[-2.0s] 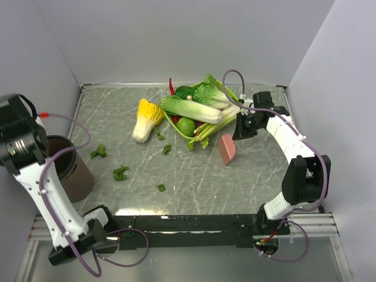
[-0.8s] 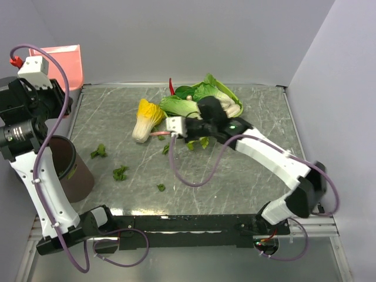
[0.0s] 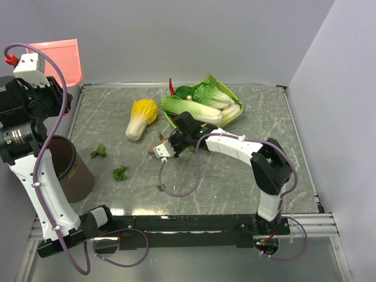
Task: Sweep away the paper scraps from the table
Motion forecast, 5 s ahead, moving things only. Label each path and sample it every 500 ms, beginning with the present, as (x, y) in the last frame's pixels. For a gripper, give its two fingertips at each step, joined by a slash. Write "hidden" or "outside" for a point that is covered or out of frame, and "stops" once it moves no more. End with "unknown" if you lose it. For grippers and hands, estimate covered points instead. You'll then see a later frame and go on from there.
pink dustpan: (58, 68) (57, 68) (55, 69) (56, 71) (56, 72) (53, 71) (53, 74) (59, 75) (101, 106) (125, 148) (135, 191)
pink hand brush: (159, 146) (135, 137) (124, 148) (154, 154) (158, 146) (126, 140) (105, 142) (125, 157) (171, 162) (194, 157) (200, 149)
green paper scrap: (99, 152) (99, 152) (99, 152) (99, 152) (99, 152) (99, 152) (99, 152) (114, 159) (166, 171) (186, 175) (186, 175)
green paper scrap: (120, 173) (120, 173) (120, 173) (147, 167) (168, 163) (169, 166) (169, 166) (169, 166) (189, 173) (197, 176) (197, 176)
green paper scrap: hidden (169, 155) (169, 155) hidden hidden (185, 152) hidden (185, 152) (176, 153) (172, 154) (172, 154)
green paper scrap: (161, 137) (168, 148) (170, 152) hidden hidden (183, 143) hidden hidden (183, 142) stops
robot's left gripper: (64, 96)/(71, 95) (64, 95)/(72, 94) (61, 96)/(69, 95) (61, 99)/(68, 99) (64, 98)/(71, 98) (59, 99)/(67, 100) (59, 103)/(67, 103) (63, 101)/(71, 102) (91, 119)/(97, 121) (113, 170)/(116, 174) (116, 190)/(116, 195)
robot's right gripper: (167, 146)/(166, 145) (154, 126)/(154, 125) (126, 144)/(127, 144) (155, 154)/(156, 154) (177, 143)/(177, 142) (128, 134)/(128, 133) (111, 143)/(110, 143) (130, 157)/(129, 156) (189, 170)/(188, 169) (204, 150)/(204, 149) (203, 147)/(204, 146)

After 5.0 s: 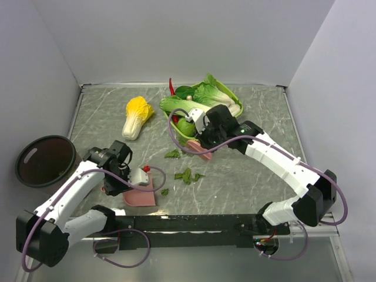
pink dustpan: (135, 191) (150, 193) (157, 180) (158, 174) (155, 175) (157, 172) (161, 166) (160, 166) (154, 174) (157, 175) (161, 174)
pink hand brush: (200, 149) (195, 170) (181, 159) (175, 153) (168, 155) (169, 149) (175, 136) (187, 132) (183, 146) (179, 154) (176, 147)
green paper scrap: (186, 175) (177, 180) (166, 178) (159, 177) (156, 178) (158, 175) (162, 169) (161, 170) (155, 177) (158, 177) (164, 175)
green paper scrap: (197, 176) (187, 179) (174, 176) (169, 174) (165, 175) (170, 170) (173, 162) (169, 165) (165, 173) (167, 175) (171, 173)
small green paper scrap: (165, 192) (169, 189) (160, 182) (153, 178) (150, 180) (153, 177) (157, 172) (155, 172) (149, 179) (153, 180) (158, 178)
green paper scrap: (172, 154) (172, 154) hidden hidden hidden hidden hidden (171, 145) (172, 145) (172, 145) hidden
robot's left gripper: (116, 190)/(116, 195) (131, 192)/(131, 197) (143, 182)/(145, 186) (134, 178)/(137, 183) (131, 182)/(134, 186) (136, 179)/(138, 183) (141, 173)/(144, 177) (140, 175)/(143, 179) (132, 182)/(135, 186) (138, 182)/(140, 186) (141, 181)/(144, 186)
robot's right gripper: (202, 145)/(203, 145) (196, 162)/(196, 161) (181, 157)/(181, 157) (180, 135)/(181, 135) (170, 145)/(171, 144) (168, 143)/(169, 142) (180, 129)/(181, 129) (194, 122)/(194, 122) (183, 140)/(184, 140) (171, 147)/(171, 147) (180, 138)/(180, 137)

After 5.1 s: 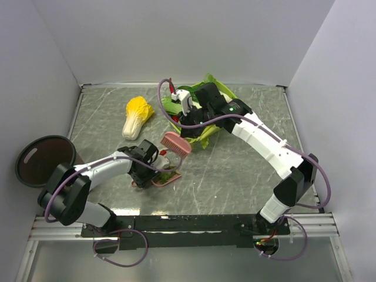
pink dustpan: (162, 174) (160, 173) (149, 144) (104, 118) (68, 116) (47, 119) (32, 125) (16, 139) (6, 150) (11, 159) hidden
pink hand brush: (177, 144) (194, 125) (209, 109) (206, 104) (202, 104) (192, 107) (189, 112) (186, 114) (184, 116) (184, 118) (181, 120)
green paper scrap: (164, 176) (163, 175) (152, 144) (109, 117) (80, 114) (65, 115) (56, 118) hidden hidden hidden hidden
green paper scrap: (171, 173) (169, 172) (159, 138) (112, 107) (79, 102) (62, 103) (53, 106) hidden hidden hidden hidden
small green paper scrap: (158, 179) (156, 178) (146, 149) (107, 125) (81, 122) (66, 124) (57, 126) hidden hidden hidden hidden
robot's left gripper: (141, 182)/(144, 186) (139, 182)/(142, 186) (129, 157)/(133, 161) (95, 140)/(101, 142) (66, 143)/(74, 142) (51, 149)/(59, 148) (37, 155)/(46, 154) (19, 170)/(28, 169) outside/(7, 183) outside outside
robot's right gripper: (182, 135)/(182, 134) (198, 117)/(199, 117) (214, 103)/(215, 102) (213, 96)/(214, 96) (210, 97)/(211, 97) (199, 101)/(200, 101) (196, 105)/(197, 105) (194, 106)/(194, 106) (191, 108)/(192, 108) (191, 110)/(191, 110) (188, 112)/(188, 111)

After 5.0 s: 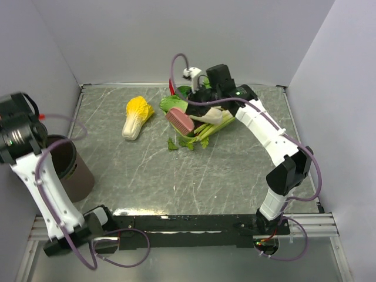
pink dustpan: hidden hidden (37, 69) (99, 92) (152, 135) (129, 120) (120, 110) (143, 141) (162, 170) (170, 185) (182, 181)
pink hand brush: (181, 120) (175, 138) (169, 155) hidden hidden (203, 169) (177, 168) (200, 166) (226, 163) (236, 161) (216, 161)
green paper scrap: (172, 145) (177, 157) (183, 169) (184, 173) (184, 175) (183, 175) (186, 178) (201, 176) (211, 175) (211, 175) (198, 181)
green paper scrap: (184, 143) (189, 149) (193, 156) hidden hidden (221, 172) (220, 172) hidden hidden (220, 172) (205, 178)
robot's left gripper: outside outside/(1, 125) (26, 101)/(36, 104) (88, 105)/(94, 109) (130, 149)/(133, 153) (110, 138)/(116, 141) (104, 130)/(110, 133) (117, 143)/(121, 147) (140, 179)/(141, 184) (149, 184)/(149, 189) (164, 181)/(164, 186)
robot's right gripper: (186, 113)/(186, 112) (163, 136)/(163, 135) (175, 153)/(174, 152) (175, 148)/(174, 147) (217, 166)/(217, 166) (206, 165)/(207, 164) (177, 156)/(177, 156) (206, 158)/(207, 157) (230, 152)/(231, 151) (241, 153)/(242, 153) (206, 155)/(207, 155)

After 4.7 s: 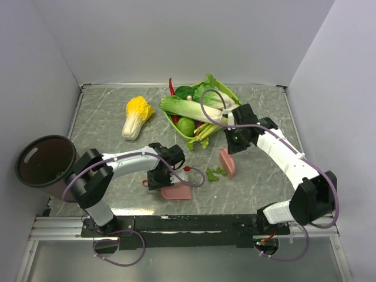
pink dustpan: (173, 186) (190, 178) (193, 172) (198, 132) (148, 119) (88, 121) (32, 124) (22, 140) (13, 151) (24, 101) (78, 81)
pink hand brush: (227, 162) (208, 160) (228, 148) (252, 141) (249, 144) (244, 148) (240, 151) (239, 151) (239, 151) (248, 149) (257, 143)
green paper scrap: (211, 175) (189, 186) (190, 180) (195, 143) hidden hidden hidden hidden hidden hidden hidden
green paper scrap: (220, 172) (193, 183) (194, 180) (200, 141) hidden hidden hidden hidden hidden hidden hidden
robot's left gripper: (151, 185)/(152, 190) (168, 178)/(169, 183) (171, 173)/(172, 178) (175, 140)/(177, 146) (118, 117)/(123, 121) (50, 136)/(58, 137) (19, 157)/(29, 158) outside/(7, 178) outside outside (94, 82)/(99, 87)
robot's right gripper: (229, 153)/(230, 153) (211, 148)/(212, 148) (234, 141)/(235, 140) (257, 133)/(257, 133) (253, 136)/(254, 136) (248, 142)/(249, 142) (246, 141)/(247, 141) (245, 141)/(246, 141) (245, 141)/(246, 141) (253, 142)/(254, 142) (270, 125)/(271, 125)

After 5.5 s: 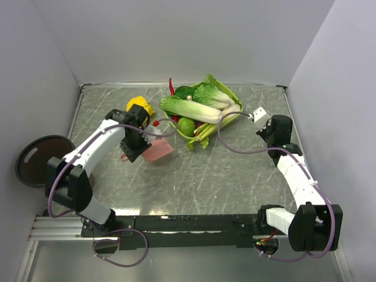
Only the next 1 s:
pink dustpan: (153, 148) (157, 161) (156, 163)
robot's left gripper: (130, 157)/(133, 161) (137, 168)/(140, 171) (136, 164)/(145, 175)
robot's right gripper: (273, 133)/(274, 133) (259, 149)/(260, 149) (244, 176)/(254, 162)

